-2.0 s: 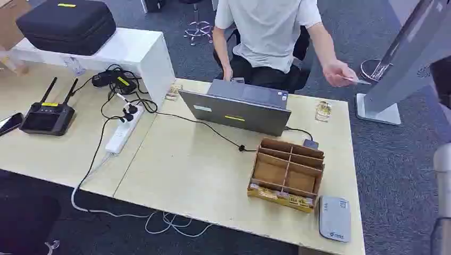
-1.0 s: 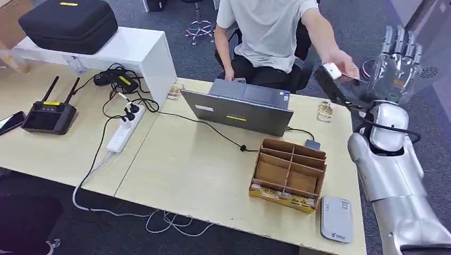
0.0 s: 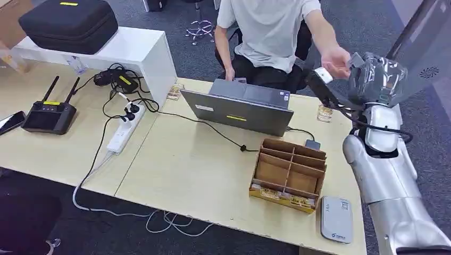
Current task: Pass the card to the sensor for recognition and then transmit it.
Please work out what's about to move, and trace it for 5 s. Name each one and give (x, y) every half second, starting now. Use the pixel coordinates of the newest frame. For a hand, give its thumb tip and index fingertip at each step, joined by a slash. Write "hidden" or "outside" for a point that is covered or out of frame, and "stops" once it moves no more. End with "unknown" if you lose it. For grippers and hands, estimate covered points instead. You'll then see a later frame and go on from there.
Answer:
white ID card: (357, 62) (352, 68) (386, 129) (421, 190) (370, 200) (364, 201) (352, 204) (341, 208) (335, 208) (343, 190) (373, 121)
gray smartphone: (238, 83) (235, 77) (232, 76) (229, 76) stops
robot hand: (354, 69)/(366, 56) (350, 72)/(363, 60) (383, 134)/(400, 127) (416, 196)/(436, 195) (367, 204)/(381, 199) (362, 205)/(373, 200) (351, 208)/(361, 202) (339, 211)/(349, 205) (333, 212)/(342, 205) (341, 194)/(351, 187) (369, 128)/(385, 118)
human hand on the left: (234, 76)/(230, 84) (229, 72)/(226, 78) (228, 72)/(223, 77) (227, 71)/(221, 75) (228, 71)/(221, 75) (228, 71)/(222, 75) (228, 71)/(222, 76) (228, 72)/(222, 76) (225, 73)/(221, 77) (221, 75)/(218, 79) (221, 74)/(218, 78)
human hand on the right: (350, 62)/(348, 73) (265, 64)/(264, 68) (266, 68)/(264, 72) (267, 72)/(264, 75) (266, 72)/(263, 74) (268, 73)/(266, 76) (268, 73)/(266, 76) (268, 73)/(266, 76) (273, 73)/(272, 77) (294, 72)/(293, 77) (347, 67)/(343, 75)

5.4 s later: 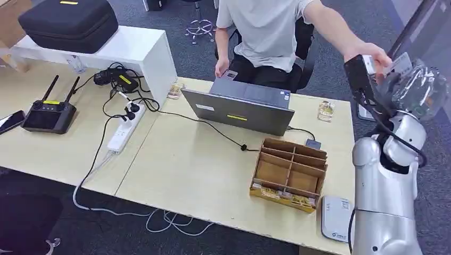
white ID card: (397, 66) (345, 92) (301, 106) stops
robot hand: (393, 74)/(412, 63) (386, 88)/(428, 56) (364, 123)/(415, 66) (346, 167)/(407, 124) (323, 193)/(363, 149) (296, 211)/(312, 164) (293, 211)/(303, 166) (304, 209)/(315, 165) (308, 209)/(319, 165) (306, 211)/(317, 168) (301, 215)/(312, 173)
human hand on the right: (390, 63)/(383, 74) (349, 82)/(345, 88) (302, 107)/(307, 116) (299, 106)/(305, 114) (316, 101)/(328, 110) (321, 101)/(333, 108) (317, 105)/(332, 113) (316, 109)/(329, 117) stops

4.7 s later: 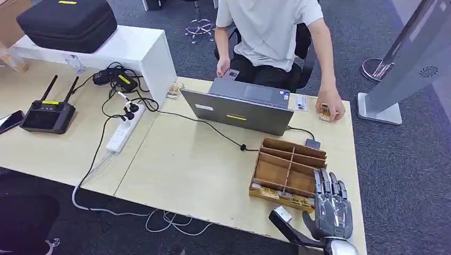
yellow card packet: (300, 201) (300, 201) (300, 201) (300, 201) (300, 201) (296, 183) (293, 165) (293, 125) (310, 84) hidden (326, 112)
robot hand: (304, 213)/(316, 170) (299, 217)/(310, 175) (294, 219)/(305, 178) (292, 220)/(302, 178) (295, 207)/(298, 194) (293, 188)/(297, 174) (291, 169)/(296, 154) (293, 127)/(298, 111) (315, 84)/(323, 64) (336, 69)/(350, 50) (347, 73)/(375, 41)
human hand on the right: (319, 111)/(332, 119) (318, 111)/(331, 119) (318, 111)/(331, 120) (318, 111)/(332, 119) (319, 111)/(332, 119) (320, 106)/(325, 115) (321, 101)/(318, 111) (316, 102)/(324, 113) (308, 107)/(314, 112) (326, 84)/(327, 95) (328, 98)/(332, 101)

